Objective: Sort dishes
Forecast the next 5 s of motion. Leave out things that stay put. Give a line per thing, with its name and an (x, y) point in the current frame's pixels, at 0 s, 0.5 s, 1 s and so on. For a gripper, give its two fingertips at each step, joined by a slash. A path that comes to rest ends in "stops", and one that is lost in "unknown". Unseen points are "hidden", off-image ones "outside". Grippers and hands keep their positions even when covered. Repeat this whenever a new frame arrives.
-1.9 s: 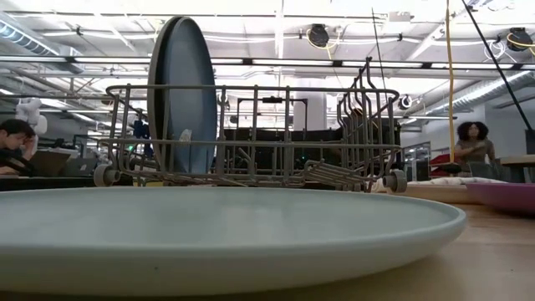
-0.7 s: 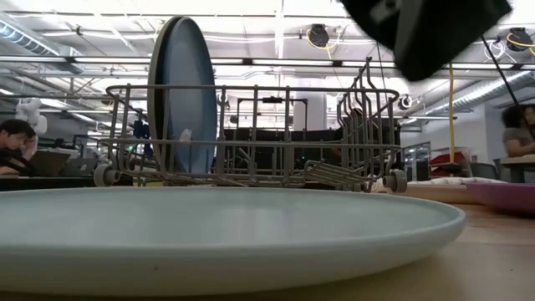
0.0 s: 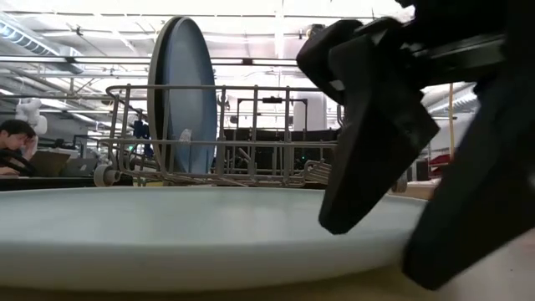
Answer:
pale green plate: (209, 237) (171, 232) (168, 156) (164, 79) (160, 2) hidden hidden (220, 4) (238, 17) (226, 48) (223, 69)
robot's right gripper: (404, 299)/(342, 253) outside (331, 90)/(331, 90) outside outside outside outside outside outside outside outside

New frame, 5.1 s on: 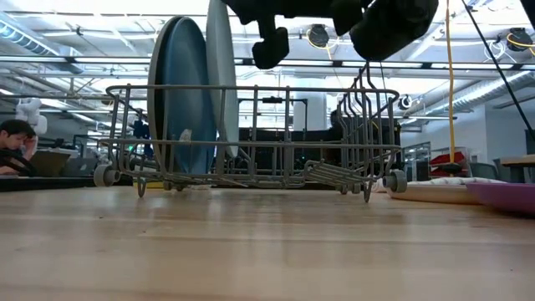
pale green plate: (222, 74) (216, 82) (210, 91) (207, 100) (203, 99) stops
robot's right gripper: outside outside (209, 11)/(209, 11) (207, 34)/(207, 34) (199, 35)/(207, 46) (188, 23)/(203, 46) outside outside outside outside outside

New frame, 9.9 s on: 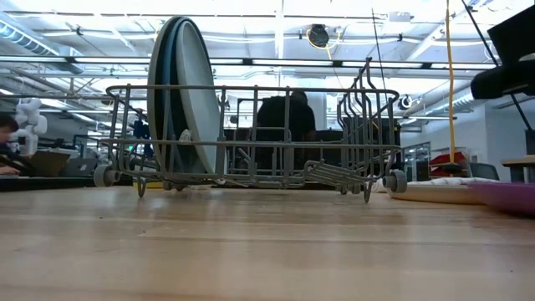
orange plate: hidden hidden hidden (512, 10) hidden hidden (261, 10) (253, 33) (253, 26) (253, 17) (253, 16)
robot's right gripper: outside outside (500, 78)/(500, 78) outside outside outside outside (286, 7)/(286, 7) outside outside outside

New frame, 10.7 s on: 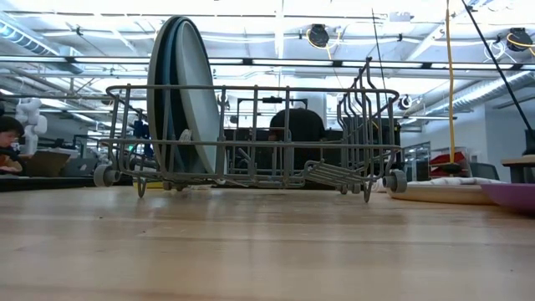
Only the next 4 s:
orange plate: hidden hidden (249, 1) (262, 5) (266, 5) (272, 7) (271, 7) (277, 10) (268, 26)

